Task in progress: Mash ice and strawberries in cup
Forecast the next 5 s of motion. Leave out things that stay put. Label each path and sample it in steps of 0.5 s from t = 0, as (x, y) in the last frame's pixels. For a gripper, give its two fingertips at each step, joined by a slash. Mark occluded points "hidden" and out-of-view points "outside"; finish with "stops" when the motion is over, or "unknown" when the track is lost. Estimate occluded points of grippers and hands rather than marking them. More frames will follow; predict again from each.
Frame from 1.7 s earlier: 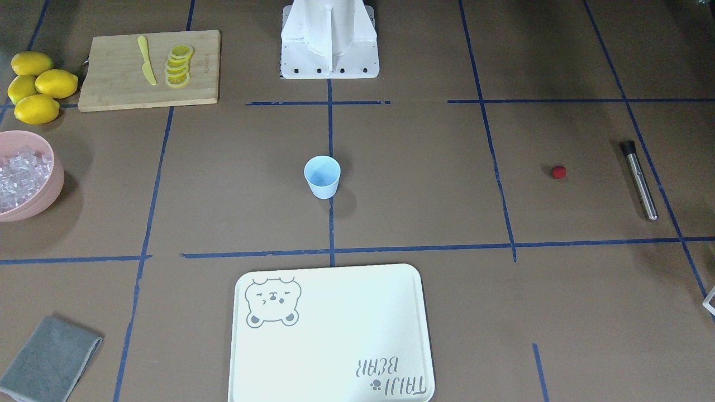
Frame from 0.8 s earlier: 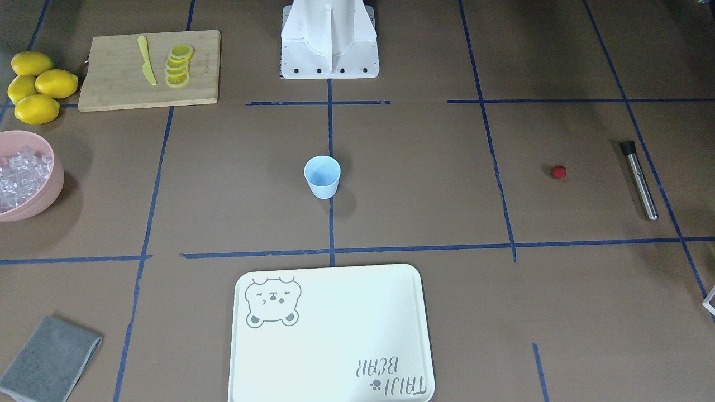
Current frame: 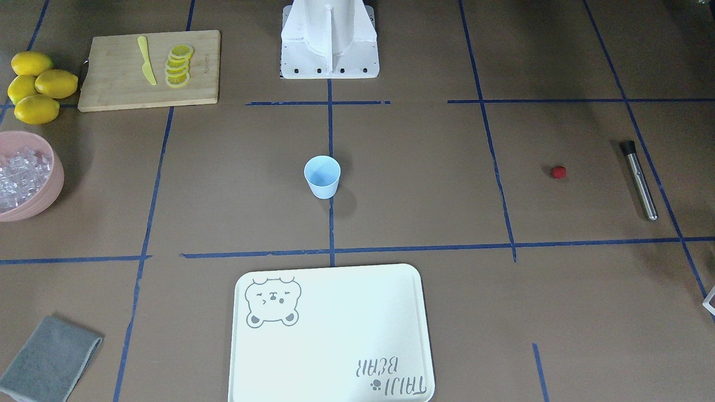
robot's right gripper: outside outside outside (2, 164)/outside (5, 165)/outside (6, 165)/outside (9, 166)/outside (9, 167)/outside (1, 168)/outside outside outside

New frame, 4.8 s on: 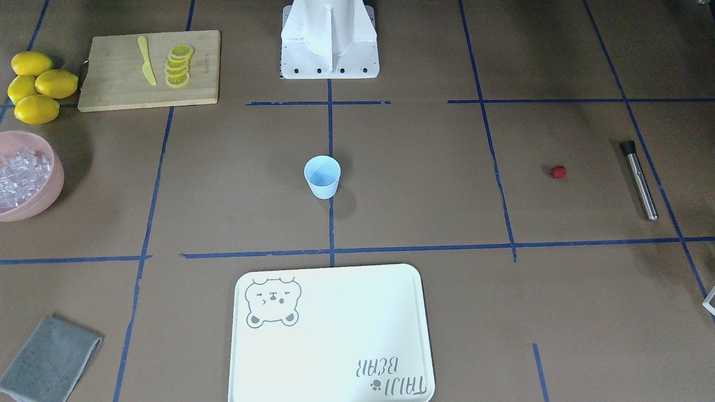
clear ice cube: hidden hidden hidden (299, 159) hidden hidden hidden (322, 180) stops
robot's right gripper: outside (59, 170)/(46, 173) (221, 159)/(210, 161) (305, 155)/(295, 156) (331, 159)/(321, 160) (331, 161)/(322, 161) (337, 160)/(314, 162) (346, 158)/(305, 160) (327, 161)/(282, 161) (233, 159)/(183, 156) (128, 148)/(75, 154)

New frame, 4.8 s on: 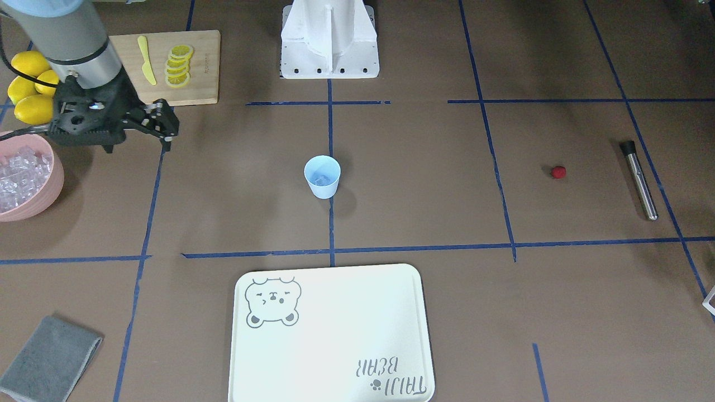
clear ice cube: (20, 163) (20, 163) (20, 163) (20, 163) (20, 163) (20, 163) (20, 163) (21, 159) (23, 152) (26, 144) (143, 149)
robot's right gripper: (169, 148)/(116, 151) (75, 146)/(23, 156) (29, 148)/outside (24, 155)/outside (31, 157)/outside (38, 157)/(5, 166) (37, 159)/(10, 167) (33, 160)/(17, 165) (30, 144)/(18, 148) (39, 140)/(26, 144) (150, 146)/(136, 149)

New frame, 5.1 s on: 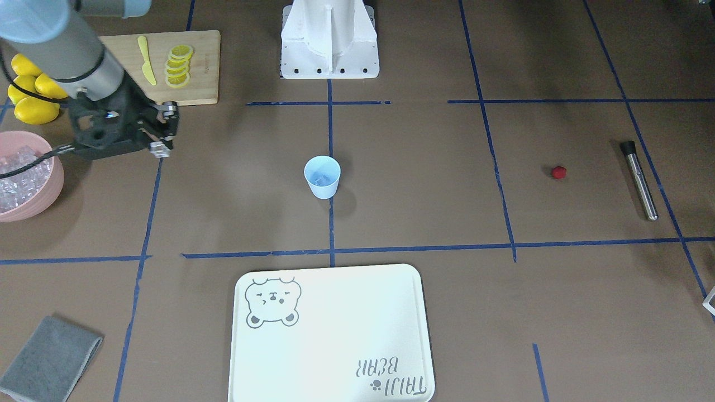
clear ice cube: (160, 150) hidden hidden hidden hidden hidden hidden (320, 179) stops
robot's right gripper: (171, 146)/(157, 148) (287, 149)/(275, 150) (323, 158)/(311, 159) (332, 160)/(321, 160) (332, 159)/(321, 160) (336, 159)/(314, 160) (345, 155)/(308, 157) (340, 148)/(297, 151) (258, 131)/(210, 136) (137, 118)/(84, 126) (66, 125)/(13, 135)

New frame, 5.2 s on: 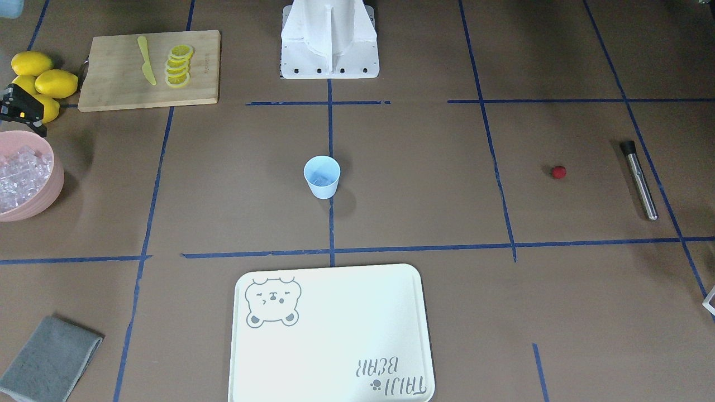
clear ice cube: (6, 186) (6, 186) (6, 186) (6, 186) (6, 186) (6, 186) (6, 186) (6, 186) (24, 178) (52, 165) hidden
robot's right gripper: (46, 134)/outside (26, 154)/outside (18, 173)/outside (16, 180)/outside (23, 181)/outside (27, 180)/outside (26, 180)/outside (20, 183)/(9, 185) (12, 169)/(0, 172) (35, 157)/(23, 159) (177, 154)/(165, 157)

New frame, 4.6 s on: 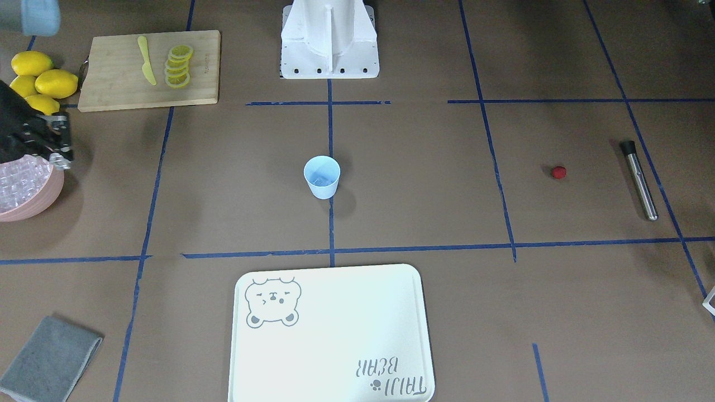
clear ice cube: (60, 161) hidden hidden hidden (323, 179) stops
robot's left gripper: outside outside outside outside outside outside outside/(706, 138) (666, 157)/(628, 157) (611, 162)/(575, 163) (577, 167)/(545, 169) (573, 172)/(541, 175)
robot's right gripper: (70, 157)/(58, 160) (214, 153)/(203, 155) (308, 156)/(297, 156) (329, 161)/(320, 161) (333, 161)/(319, 161) (343, 159)/(311, 160) (341, 159)/(297, 160) (278, 171)/(228, 173) (132, 191)/(74, 200) (7, 190)/outside outside

